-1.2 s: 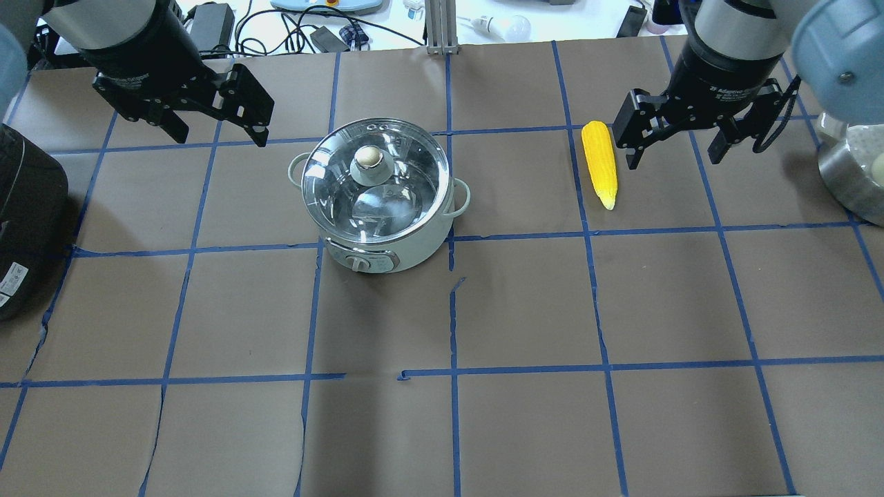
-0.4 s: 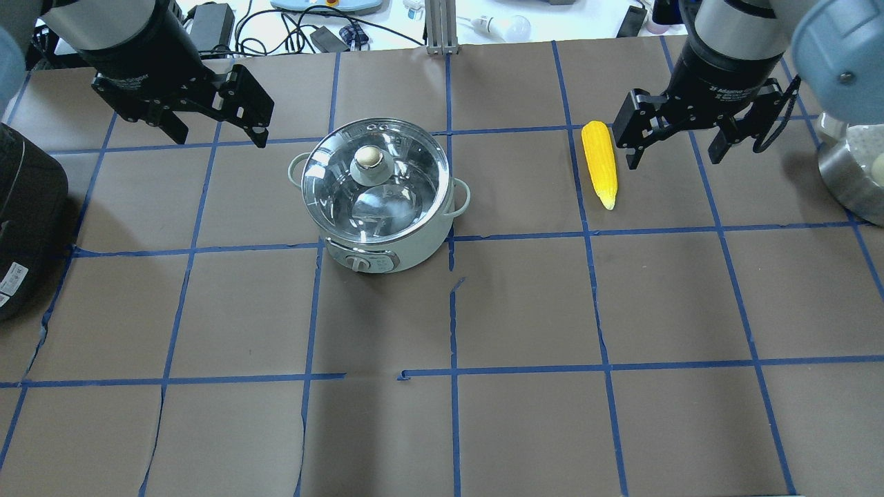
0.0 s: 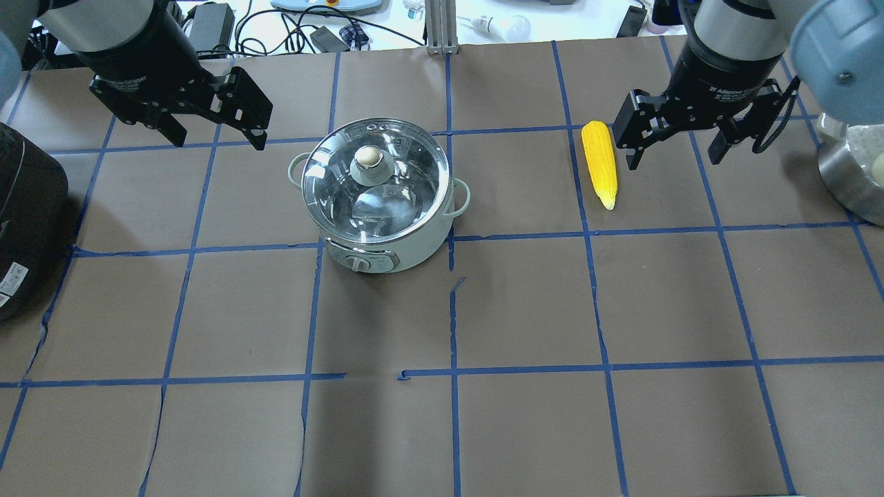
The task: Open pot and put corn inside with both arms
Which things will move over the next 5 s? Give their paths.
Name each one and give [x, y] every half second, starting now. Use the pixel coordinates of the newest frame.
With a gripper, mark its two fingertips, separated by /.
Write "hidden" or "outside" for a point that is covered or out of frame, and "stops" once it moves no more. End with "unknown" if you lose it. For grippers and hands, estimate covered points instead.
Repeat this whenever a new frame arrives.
glass pot lid: [376, 179] [376, 179] [376, 179] [376, 179] [376, 179] [376, 179] [376, 179] [376, 179] [376, 175] [335, 156] [243, 153]
yellow corn cob: [599, 164] [599, 164] [599, 164] [599, 164] [599, 164] [599, 164] [599, 164] [599, 164] [599, 164] [599, 164] [602, 143]
robot's left gripper: [187, 142]/[261, 144] [189, 140]/[263, 142] [186, 138]/[260, 141] [199, 132]/[271, 129] [297, 127]/[360, 119] [338, 156]/[393, 148] [347, 165]/[400, 157] [352, 165]/[399, 158] [360, 160]/[388, 157] [333, 139]/[363, 135] [216, 131]/[246, 128]
robot's right gripper: [633, 164]/[709, 158] [635, 164]/[711, 158] [644, 164]/[721, 156] [639, 164]/[715, 158] [631, 166]/[705, 161] [626, 150]/[693, 146] [604, 124]/[660, 121] [586, 140]/[635, 138] [580, 158]/[626, 157] [581, 158]/[619, 157] [594, 140]/[612, 139]

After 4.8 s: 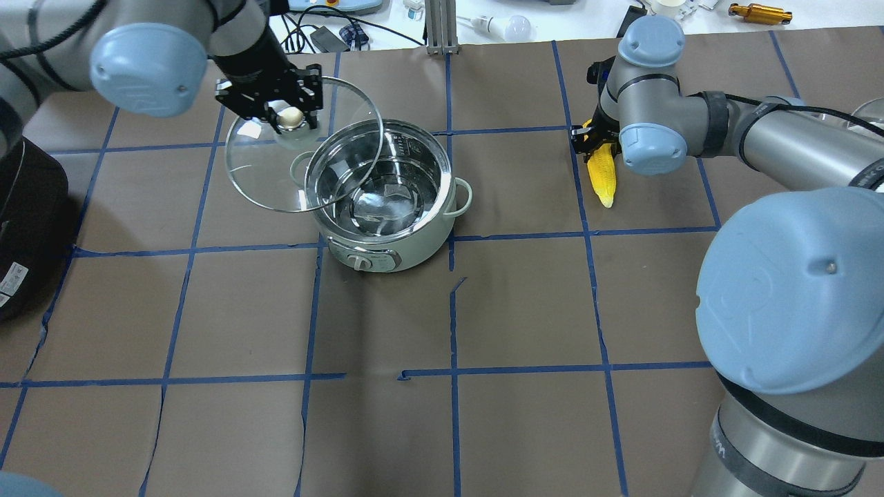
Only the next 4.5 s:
glass pot lid: [304, 144] [191, 165] [182, 201] [174, 236] [178, 246] [185, 247] [190, 249] stops
yellow corn cob: [599, 163] [595, 127] [516, 137] [437, 148] [394, 173] [381, 194] stops
robot's left gripper: [279, 129]/[309, 124] [164, 149]/[193, 145] [130, 202]/[156, 199] [149, 231]/[174, 228] [162, 232]/[187, 230] [166, 234]/[190, 232] [163, 236]/[195, 234] [142, 209]/[189, 206] [170, 152]/[228, 146] [194, 127]/[264, 125]
robot's right gripper: [589, 156]/[611, 155] [588, 111]/[607, 111] [506, 92]/[526, 93] [424, 120]/[444, 120] [390, 152]/[408, 151] [368, 172]/[390, 170] [355, 164]/[407, 159] [438, 119]/[497, 117] [562, 103]/[630, 106] [607, 129]/[682, 132]

